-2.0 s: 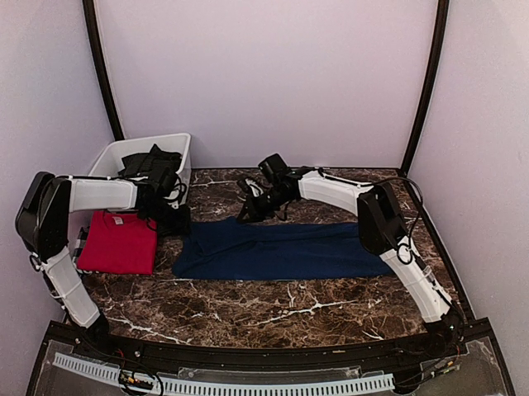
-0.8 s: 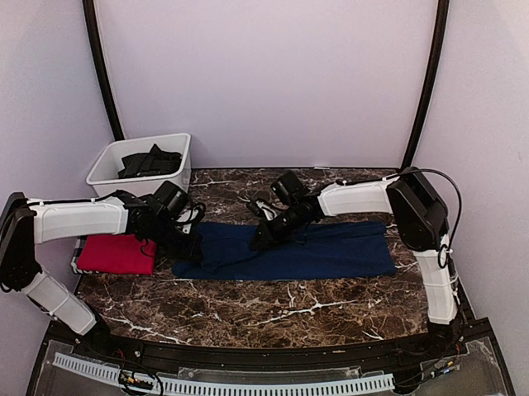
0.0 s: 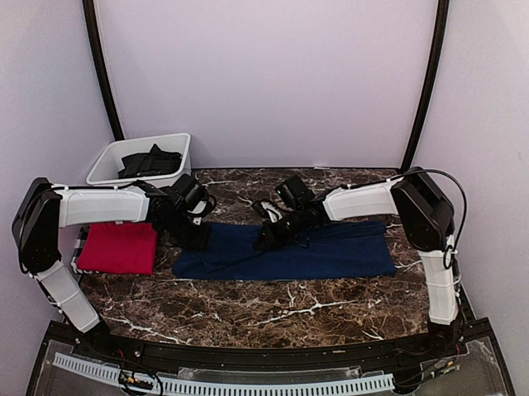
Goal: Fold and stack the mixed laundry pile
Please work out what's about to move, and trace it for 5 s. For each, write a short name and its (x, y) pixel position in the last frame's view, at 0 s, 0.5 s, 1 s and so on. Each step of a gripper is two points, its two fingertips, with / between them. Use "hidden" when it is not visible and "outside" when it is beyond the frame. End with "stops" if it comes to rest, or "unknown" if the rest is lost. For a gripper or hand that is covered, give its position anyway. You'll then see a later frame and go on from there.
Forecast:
navy T-shirt with cartoon print: (283, 251) (283, 251) (283, 251) (283, 251) (283, 251) (283, 251) (283, 251) (283, 251) (283, 251) (287, 253) (295, 258)
robot's left gripper: (205, 247)/(205, 247) (204, 238)/(205, 239) (215, 220)/(227, 221) (258, 215)/(268, 216) (268, 227)/(277, 230) (272, 243)/(279, 248) (269, 245)/(276, 251) (264, 220)/(274, 224) (265, 241)/(272, 246) (247, 223)/(259, 227) (225, 256)/(235, 257)
robot's right gripper: (254, 249)/(254, 249) (255, 246)/(256, 246) (292, 204)/(302, 205) (346, 217)/(354, 218) (358, 236)/(366, 238) (364, 219)/(372, 221) (358, 221)/(364, 222) (365, 238)/(371, 239) (358, 208)/(366, 210) (331, 227)/(338, 227) (340, 244)/(346, 245)

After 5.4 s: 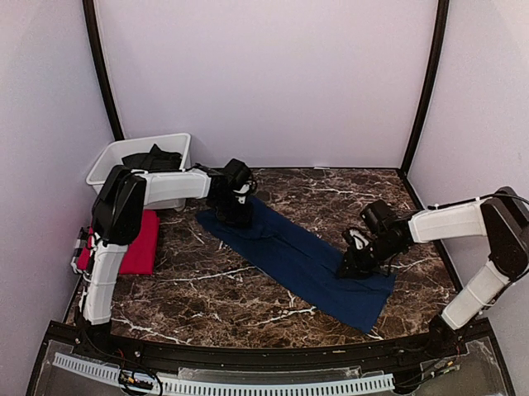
navy T-shirt with cartoon print: (301, 262) (281, 267) (281, 267) (276, 260) (271, 253) (269, 250) stops
robot's left gripper: (240, 225)/(250, 226) (250, 186)/(263, 188) (245, 212)/(257, 213) (254, 206)/(264, 208) (239, 193)/(252, 194) (211, 224)/(225, 224) (212, 314)/(224, 315) (221, 328)/(234, 329) (230, 325)/(234, 325) (232, 326)/(233, 326) (228, 306)/(229, 306)
robot's right gripper: (336, 275)/(343, 277) (291, 247)/(299, 247) (292, 242)/(298, 243) (268, 263)/(274, 265) (261, 228)/(269, 230) (304, 270)/(312, 271) (308, 308)/(316, 309) (304, 318)/(312, 319) (301, 317)/(304, 318) (300, 324)/(300, 324) (298, 304)/(298, 304)

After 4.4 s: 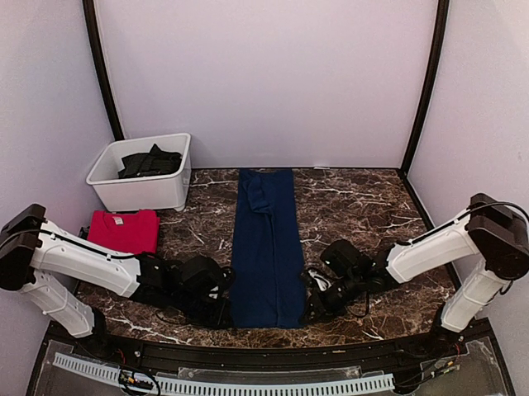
navy T-shirt with cartoon print: (267, 252) (267, 251) (267, 234) (267, 221) (267, 220) (267, 219) (267, 219) (267, 221) (267, 221) (267, 221) (268, 230)
robot's left gripper: (232, 326)/(232, 326) (229, 308)/(229, 308) (231, 264)/(232, 264) (237, 219)/(237, 219) (237, 220)/(240, 220) (224, 200)/(236, 197) (247, 253)/(258, 248) (239, 265)/(250, 260) (225, 270)/(235, 266) (230, 265)/(236, 263) (234, 271)/(234, 270)
robot's right gripper: (300, 323)/(300, 323) (298, 308)/(299, 308) (296, 262)/(296, 262) (293, 217)/(293, 217) (290, 216)/(295, 218) (298, 198)/(307, 202) (262, 244)/(271, 249) (287, 261)/(293, 266) (301, 257)/(307, 260) (296, 256)/(303, 258) (301, 265)/(301, 265)

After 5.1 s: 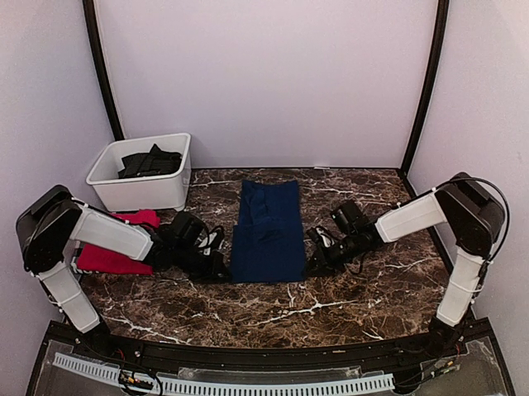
navy T-shirt with cartoon print: (269, 233) (269, 251) (269, 242) (271, 236) (270, 238) (273, 269) (274, 268) (274, 267) stops
robot's left gripper: (231, 279)/(232, 279) (222, 286)/(223, 286) (223, 246)/(223, 246) (233, 219)/(234, 219) (238, 237)/(239, 237) (230, 256)/(230, 256) (229, 250)/(233, 250) (212, 235)/(230, 230) (262, 248)/(273, 248) (270, 236)/(280, 234) (253, 216)/(265, 212)
robot's right gripper: (303, 275)/(304, 275) (313, 275)/(314, 275) (313, 239)/(313, 239) (300, 212)/(300, 212) (297, 233)/(298, 233) (308, 255)/(308, 255) (298, 247)/(298, 247) (305, 230)/(318, 237) (288, 256)/(295, 258) (282, 270)/(288, 273) (271, 223)/(278, 227)

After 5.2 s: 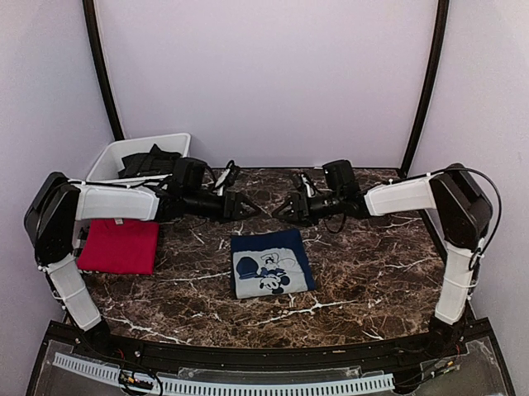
navy T-shirt with cartoon print: (271, 264) (271, 261) (267, 257) (267, 257) (267, 257) (268, 257) (270, 258) (272, 261) (304, 253) (373, 231) (410, 220)
robot's left gripper: (249, 217)/(261, 214) (249, 262)/(260, 258) (249, 239)/(262, 247) (282, 270)/(288, 285) (288, 279)/(291, 288) (294, 282)/(294, 282) (295, 281)/(295, 281) (295, 280)/(295, 281) (285, 270)/(293, 287) (269, 267)/(278, 285) (263, 264)/(273, 281)
robot's right gripper: (273, 217)/(279, 221) (281, 228)/(287, 232) (297, 205)/(303, 210) (314, 247)/(322, 254) (317, 255)/(326, 264) (308, 265)/(320, 279) (298, 263)/(309, 280) (284, 261)/(290, 270) (309, 257)/(310, 258) (389, 219)/(391, 220) (407, 214)/(409, 213)

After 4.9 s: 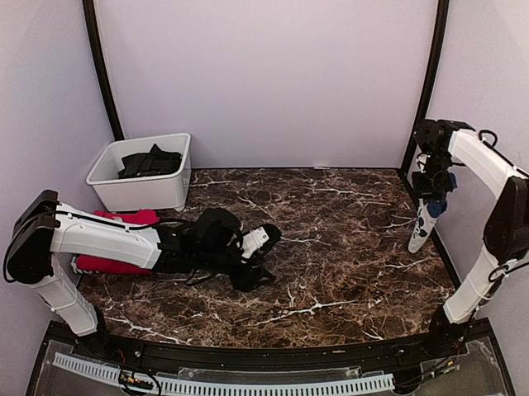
navy T-shirt with cartoon print: (428, 215) (354, 237) (320, 245) (318, 245) (318, 246) (313, 248) (313, 248) (306, 249) (297, 250) (291, 252) (288, 255)
robot's left gripper: (264, 263)/(274, 280) (248, 250)/(260, 264) (238, 242)/(251, 254) (288, 236)/(299, 241) (289, 266)/(299, 270) (260, 244)/(282, 250) (224, 204)/(251, 206) (219, 232)/(242, 228) (203, 239)/(223, 229) (198, 240)/(218, 228) (203, 249)/(222, 236)
robot's right gripper: (424, 203)/(426, 203) (331, 250)/(333, 249) (270, 253)/(288, 245) (340, 233)/(351, 234) (340, 253)/(349, 255) (324, 230)/(343, 230) (290, 256)/(314, 252) (270, 257)/(291, 255) (255, 252)/(266, 246) (252, 273)/(261, 265) (253, 267)/(255, 265)

